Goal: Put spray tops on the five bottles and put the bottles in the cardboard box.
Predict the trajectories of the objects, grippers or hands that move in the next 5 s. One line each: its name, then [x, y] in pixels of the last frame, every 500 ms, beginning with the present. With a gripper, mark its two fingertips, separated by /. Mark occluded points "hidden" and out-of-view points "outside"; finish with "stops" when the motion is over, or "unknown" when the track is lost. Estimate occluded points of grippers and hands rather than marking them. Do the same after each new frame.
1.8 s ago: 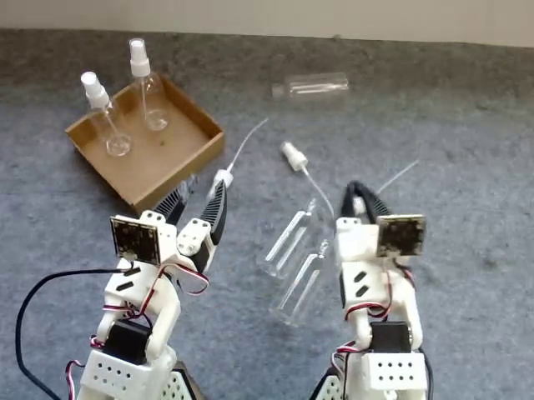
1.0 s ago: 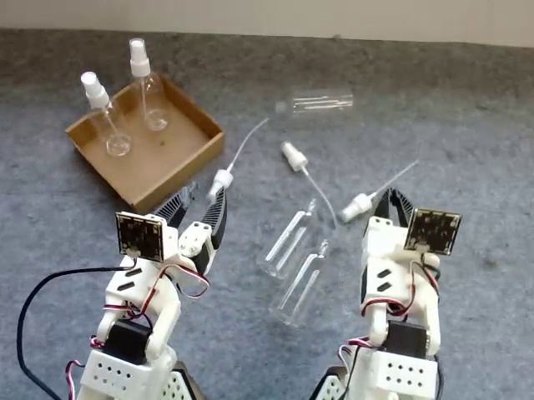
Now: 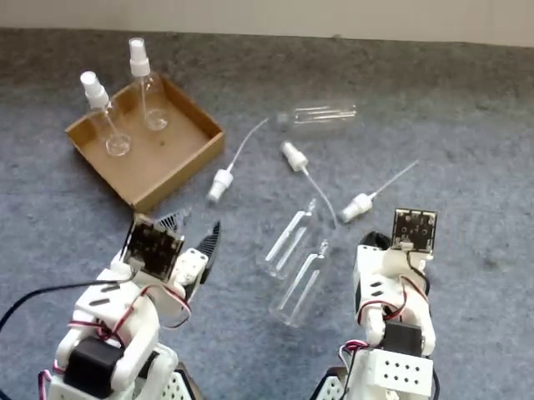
clear plastic bottle: [302, 284] [302, 284] [302, 284] [302, 284] [302, 284] [298, 290] [299, 301] [300, 308] stops
left gripper: [189, 210]/[219, 221] [219, 217]/[248, 228] [250, 223]/[277, 236] [261, 228]/[298, 249] [272, 233]/[320, 262] [272, 236]/[330, 270] [270, 236]/[308, 265] [268, 236]/[295, 261] [268, 233]/[295, 257] stops
right gripper: [370, 233]/[375, 232] [371, 234]/[377, 232] [373, 234]/[379, 233] [374, 235]/[380, 233] [375, 235]/[381, 233] [375, 235]/[381, 233] [375, 235]/[381, 233] [376, 233]/[382, 232] [378, 229]/[384, 228] [380, 225]/[386, 224] [381, 223]/[387, 222]

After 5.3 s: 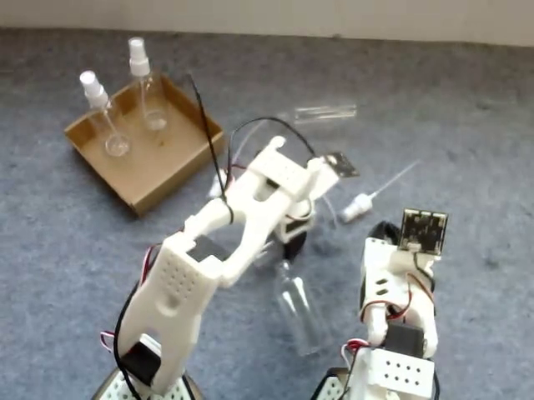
clear plastic bottle: [285, 230] [286, 218] [287, 208] hidden hidden hidden [207, 208] [199, 202] [193, 196] [191, 191] [191, 191]
left gripper: [267, 238]/[289, 261] [267, 221]/[290, 244] [262, 207]/[286, 230] [235, 201]/[266, 223] [208, 195]/[246, 216] [198, 197]/[242, 214] [192, 201]/[241, 213] [183, 199]/[233, 204] [176, 196]/[228, 193] [175, 192]/[228, 184] [175, 192]/[228, 184]
right gripper: [381, 223]/[387, 222] [381, 223]/[387, 222] [381, 222]/[387, 222] [379, 222]/[385, 221] [378, 222]/[383, 221] [370, 231]/[376, 230] [362, 243]/[368, 242] [366, 219]/[382, 217] [349, 182]/[374, 180] [314, 153]/[343, 147] [300, 160]/[325, 151]

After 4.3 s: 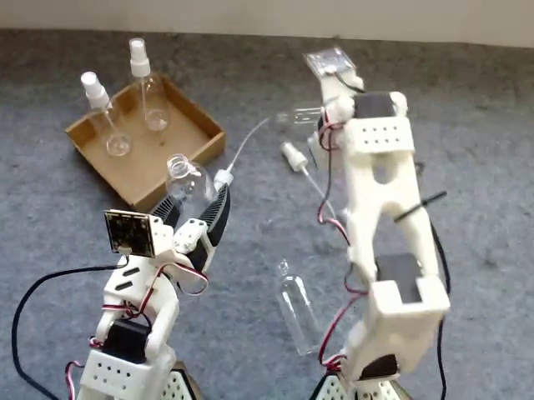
clear plastic bottle: [191, 191] [191, 191] [191, 191] [198, 196] [217, 208] [234, 220] [247, 232] [259, 244] [259, 244] [271, 256] [279, 265]
white spray top with tube: [307, 175] [307, 175] [307, 175] [307, 175] hidden hidden hidden [497, 236] [498, 340] [447, 272] [395, 216]
left gripper: [175, 192]/[228, 184] [175, 192]/[228, 184] [175, 192]/[228, 184] [182, 195]/[234, 191] [200, 202]/[251, 206] [217, 210]/[267, 222] [232, 220]/[280, 237] [246, 230]/[293, 252] [246, 230]/[293, 252] [258, 240]/[304, 266] [266, 248]/[312, 277]
right gripper: [320, 150]/[350, 146] [306, 157]/[332, 149] [291, 164]/[314, 153] [295, 154]/[317, 142] [328, 117]/[351, 109] [367, 98]/[392, 95] [427, 153]/[463, 156] [486, 208]/[532, 217] [487, 329]/[527, 325] [430, 259]/[481, 255] [380, 202]/[428, 202]

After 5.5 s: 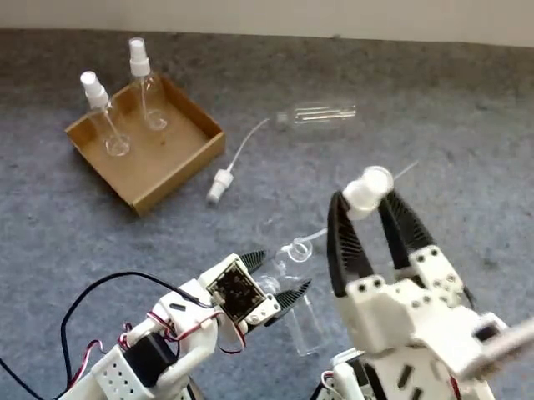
clear plastic bottle: [279, 267] [279, 267] [279, 267] [279, 267] [279, 267] [279, 267] [278, 264] [273, 257] [268, 251] [267, 250] [234, 221]
white spray top with tube: [354, 207] [344, 207] [340, 208] [351, 213] [346, 215] [336, 210] [317, 209] [302, 218] [290, 225] [288, 227] [249, 191]
left gripper: [267, 251]/[311, 280] [267, 251]/[311, 280] [267, 251]/[311, 280] [267, 251]/[311, 280] [267, 251]/[311, 280] [267, 251]/[311, 280] [264, 249]/[309, 278] [257, 243]/[302, 272] [252, 238]/[297, 266] [250, 238]/[296, 262] [219, 209]/[269, 221]
right gripper: [338, 193]/[385, 188] [330, 191]/[370, 182] [326, 195]/[363, 182] [336, 198]/[379, 189] [327, 202]/[372, 191] [318, 197]/[360, 183] [302, 195]/[344, 177] [291, 204]/[341, 181] [293, 207]/[348, 182] [345, 182]/[395, 170] [324, 196]/[330, 194]

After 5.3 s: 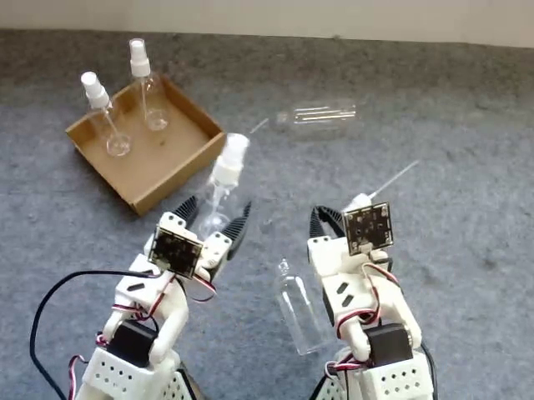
clear plastic bottle: [217, 207] [186, 188] [186, 179] [203, 186] [209, 189] [217, 193] [207, 189] [194, 185] [196, 185] [206, 188] [204, 185]
white spray top with tube: [225, 173] [174, 155] [139, 151] [157, 153] [166, 157] [171, 168] [159, 168] [142, 165] [148, 161] [166, 153] [160, 151]
left gripper: [198, 196]/[251, 202] [167, 188]/[221, 178] [164, 181]/[209, 161] [185, 189]/[230, 166] [190, 192]/[238, 171] [196, 198]/[246, 176] [187, 194]/[235, 173] [173, 189]/[220, 167] [177, 189]/[223, 168] [188, 191]/[235, 171] [184, 189]/[232, 167]
right gripper: [315, 208]/[320, 206] [263, 239]/[268, 236] [224, 238]/[229, 233] [222, 234]/[226, 230] [228, 233]/[233, 229] [237, 229]/[246, 225] [249, 220]/[257, 217] [261, 210]/[267, 207] [261, 209]/[266, 207] [228, 234]/[234, 230] [211, 249]/[216, 244]

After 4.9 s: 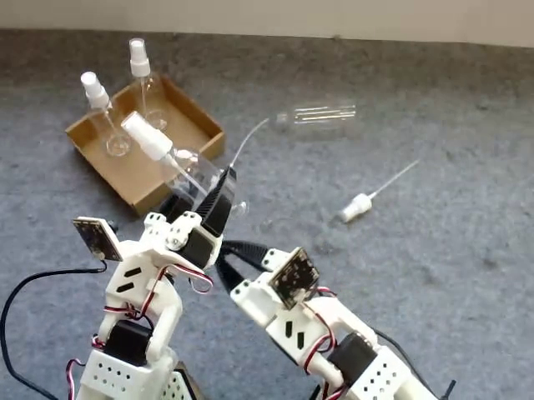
clear plastic bottle: [204, 185] [204, 185] [213, 191] [214, 193] [214, 193] [214, 193] [215, 193] [213, 192] [183, 184] [149, 176] [156, 175]
white spray top with tube: [160, 151] [160, 151] [174, 154] [177, 156] [177, 156] [177, 156] [175, 159] [167, 165] [133, 166] [104, 160] [125, 154]
left gripper: [184, 189]/[232, 167] [184, 189]/[232, 167] [194, 194]/[243, 175] [196, 196]/[244, 177] [196, 196]/[244, 177] [196, 196]/[244, 177] [196, 196]/[244, 177] [193, 196]/[241, 176] [163, 191]/[208, 166] [126, 182]/[172, 154] [125, 176]/[182, 156]
right gripper: [214, 247]/[219, 242] [200, 258]/[206, 252] [201, 262]/[208, 256] [225, 243]/[231, 238] [214, 251]/[219, 245] [217, 247]/[224, 240] [224, 239]/[231, 233] [239, 224]/[245, 219] [251, 216]/[257, 213] [252, 221]/[257, 218] [254, 227]/[259, 224]

